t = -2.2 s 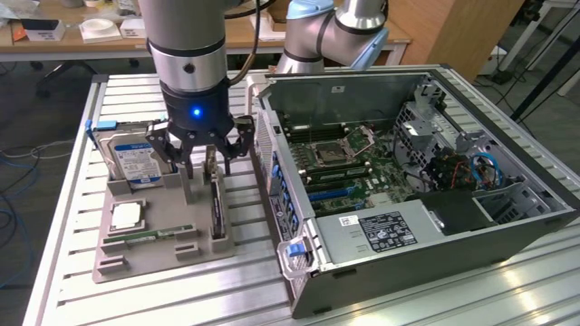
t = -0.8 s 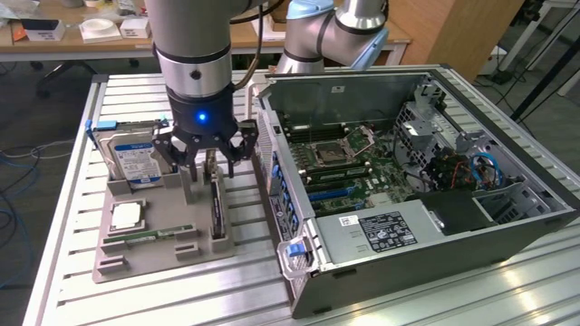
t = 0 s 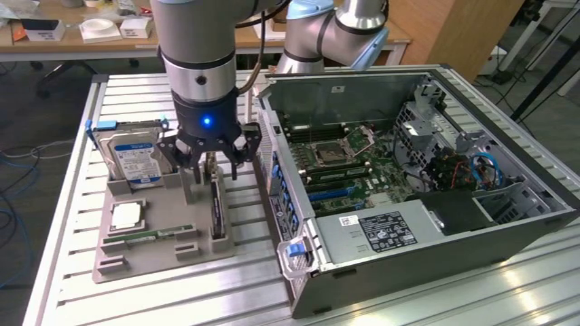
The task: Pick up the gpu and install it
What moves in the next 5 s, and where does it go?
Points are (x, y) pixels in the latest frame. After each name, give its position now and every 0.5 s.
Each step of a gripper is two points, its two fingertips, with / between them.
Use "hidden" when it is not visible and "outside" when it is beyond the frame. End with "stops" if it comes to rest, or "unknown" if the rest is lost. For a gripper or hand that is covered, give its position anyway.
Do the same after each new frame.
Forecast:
gripper: (232, 177)/(200, 180) (233, 180)/(201, 183) (233, 184)/(201, 187) (233, 187)/(201, 190) (230, 191)/(199, 194) (230, 194)/(199, 197) (231, 195)/(200, 198) (231, 195)/(200, 198) (231, 195)/(201, 198) (229, 195)/(203, 198) (226, 196)/(206, 198)

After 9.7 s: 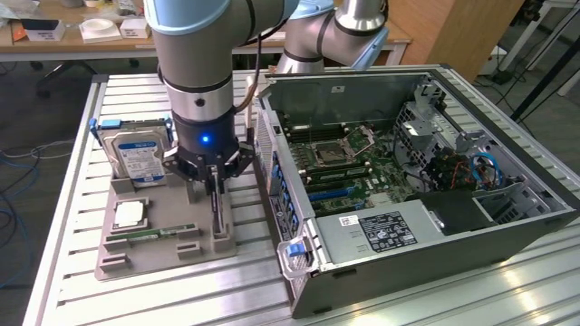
black graphics card: (216, 187) (215, 183) (215, 180) (214, 177) (214, 177) (214, 177) (214, 177) (213, 173) (213, 169) (212, 163) (212, 155)
gripper: (220, 191)/(210, 192) (220, 188)/(210, 189) (220, 185)/(209, 186) (220, 182)/(209, 183) (220, 182)/(209, 183) (220, 182)/(209, 183) (219, 182)/(209, 183) (219, 179)/(209, 180) (219, 175)/(208, 176) (218, 170)/(207, 171) (217, 164)/(206, 165)

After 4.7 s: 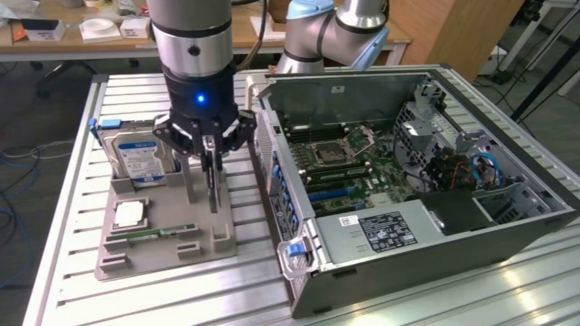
black graphics card: (212, 160) (211, 152) (210, 144) (210, 136) (209, 127) (208, 120) (208, 112) stops
gripper: (218, 167)/(207, 168) (217, 161)/(206, 162) (217, 154)/(205, 155) (216, 144)/(204, 145) (215, 136)/(203, 137) (214, 129)/(202, 129) (214, 122)/(201, 122) stops

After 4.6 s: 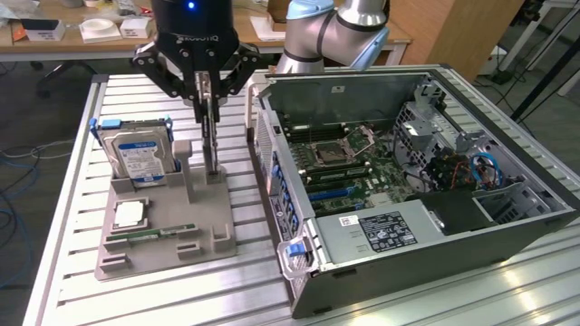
black graphics card: (208, 110) (211, 109) (214, 109) (218, 109) (221, 109) (223, 109) (226, 108) (228, 108) (234, 108) (240, 107) (246, 107)
gripper: (214, 119)/(201, 120) (217, 119)/(204, 120) (221, 119)/(208, 119) (224, 119)/(211, 119) (227, 118)/(214, 119) (228, 118)/(216, 119) (230, 118)/(218, 119) (234, 118)/(221, 118) (237, 117)/(225, 118) (242, 117)/(230, 118) (249, 116)/(237, 117)

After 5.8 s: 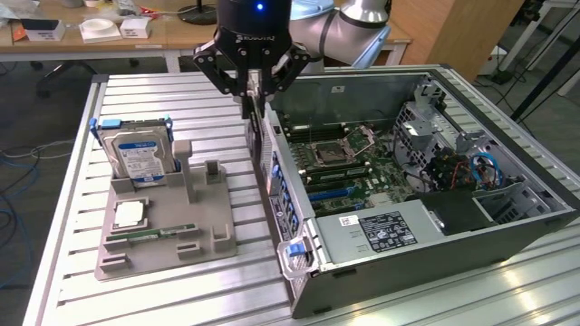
black graphics card: (255, 107) (260, 106) (266, 106) (271, 106) (277, 105) (282, 105) (287, 105) (292, 105) (297, 105) (303, 105) (308, 105)
gripper: (258, 116)/(246, 116) (263, 115)/(251, 116) (268, 115)/(256, 115) (274, 114)/(262, 115) (279, 114)/(267, 114) (284, 113)/(272, 114) (289, 113)/(278, 113) (294, 112)/(283, 113) (299, 112)/(288, 112) (304, 111)/(293, 112) (309, 111)/(298, 112)

